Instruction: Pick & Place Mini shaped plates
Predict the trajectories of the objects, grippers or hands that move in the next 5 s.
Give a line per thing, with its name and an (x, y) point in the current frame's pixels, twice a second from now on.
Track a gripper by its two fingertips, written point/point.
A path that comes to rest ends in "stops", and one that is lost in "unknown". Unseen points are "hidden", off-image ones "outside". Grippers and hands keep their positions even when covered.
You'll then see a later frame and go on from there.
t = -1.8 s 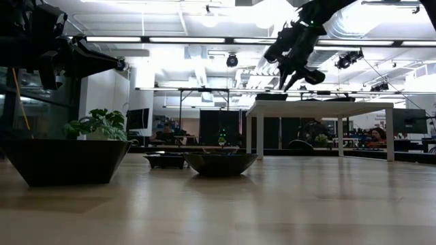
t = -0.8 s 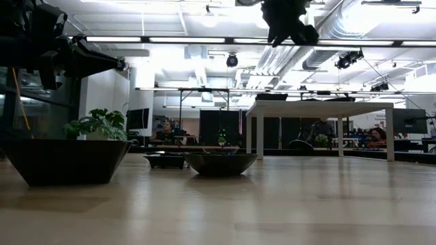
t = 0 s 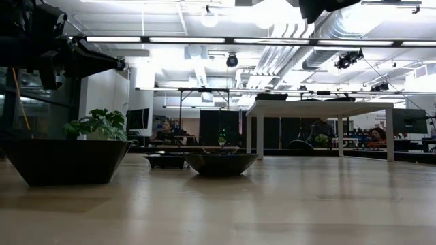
round black dish: (220, 164) (220, 164) (220, 164) (220, 164) (220, 164) (218, 164) (214, 155) (211, 144) (228, 95) (275, 56) (323, 36)
robot's right gripper: (307, 20)/(311, 24) (305, 58)/(315, 60) (266, 96)/(290, 99) (242, 147)/(268, 154) (234, 161)/(256, 168) (245, 164)/(253, 167) (247, 164)/(248, 164) (241, 146)/(242, 146) (249, 91)/(250, 92) (298, 53)/(298, 54) (347, 34)/(347, 34)

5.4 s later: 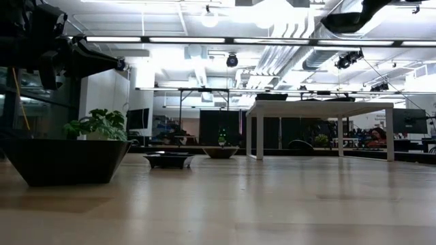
round black dish: (344, 22) (348, 33) (352, 45) (335, 67) (335, 80) (337, 84) (338, 87) (339, 89) (339, 89) (339, 91) (339, 94)
robot's right gripper: (364, 23)/(364, 23) (365, 24)/(365, 24) (372, 41)/(372, 41) (350, 63)/(351, 63) (350, 75)/(350, 75) (352, 81)/(352, 81) (353, 82)/(354, 82) (353, 82)/(354, 82) (353, 82)/(354, 82) (352, 85)/(353, 84) (352, 87)/(353, 87)

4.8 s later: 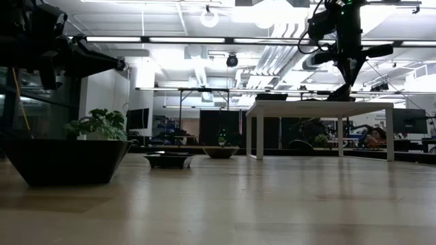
robot's right gripper: (351, 87)/(353, 87) (351, 87)/(353, 87) (350, 87)/(351, 87) (348, 87)/(354, 87) (344, 85)/(356, 84) (337, 63)/(347, 64) (328, 42)/(334, 49) (361, 26)/(357, 41) (369, 13)/(363, 28) (359, 23)/(358, 36) (365, 23)/(363, 37)

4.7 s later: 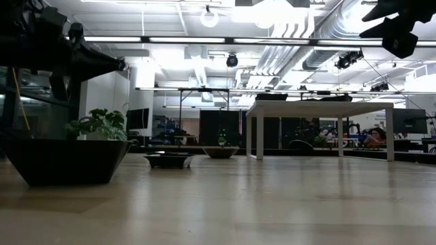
robot's left gripper: (121, 67)/(120, 70) (119, 62)/(118, 64) (116, 54)/(117, 54) (113, 43)/(116, 41) (108, 60)/(110, 60) (85, 95)/(89, 93) (81, 121)/(87, 117) (77, 144)/(83, 142) (75, 152)/(80, 151) stops
robot's right gripper: (362, 23)/(360, 37) (363, 24)/(361, 38) (363, 26)/(361, 40) (367, 34)/(366, 46) (372, 33)/(370, 47) (378, 31)/(374, 45) (382, 29)/(376, 44) (382, 29)/(376, 44) (382, 29)/(376, 44) (380, 31)/(375, 45) (381, 33)/(376, 47)

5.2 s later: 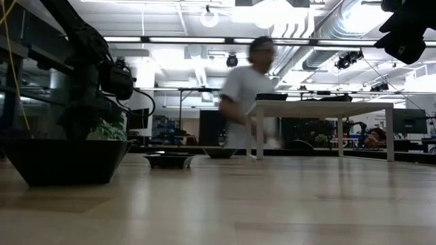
small square black dish: hidden (97, 140) (150, 82) (192, 32) (221, 9) (226, 4) (226, 3) (227, 3) (227, 2) (229, 3) (244, 7)
robot's left gripper: (79, 151)/(79, 151) (90, 136)/(90, 136) (137, 83)/(137, 83) (184, 24)/(184, 24) (212, 13)/(212, 13) (214, 8)/(214, 8) (215, 7)/(215, 7) (216, 7)/(216, 7) (216, 7)/(216, 7) (218, 7)/(218, 7) (215, 8)/(220, 8)
robot's right gripper: (381, 33)/(376, 47) (381, 33)/(377, 47) (365, 25)/(362, 38) (323, 18)/(323, 30) (280, 10)/(284, 16) (255, 10)/(262, 14) outside/(242, 2) outside/(241, 1) outside (238, 1)/(239, 1) (245, 4)/(245, 4)

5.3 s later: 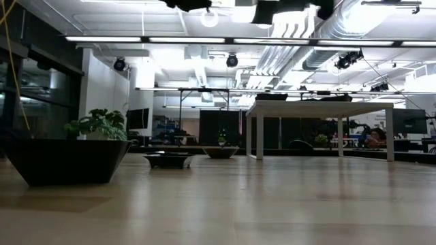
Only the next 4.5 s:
small square black dish: (264, 12) (285, 37) (303, 65) (295, 81) (304, 85) (310, 88) (308, 91) (305, 93) (306, 97) (306, 99)
robot's left gripper: (203, 2)/(210, 5) (197, 9)/(202, 14) (197, 17)/(201, 21) stops
robot's right gripper: (272, 12)/(272, 12) (302, 32)/(302, 33) (314, 62)/(314, 62) (305, 81)/(305, 81) (313, 85)/(313, 85) (321, 86)/(321, 86) (320, 88)/(320, 88) (315, 92)/(315, 92) (315, 93)/(316, 93) (315, 92)/(320, 95)

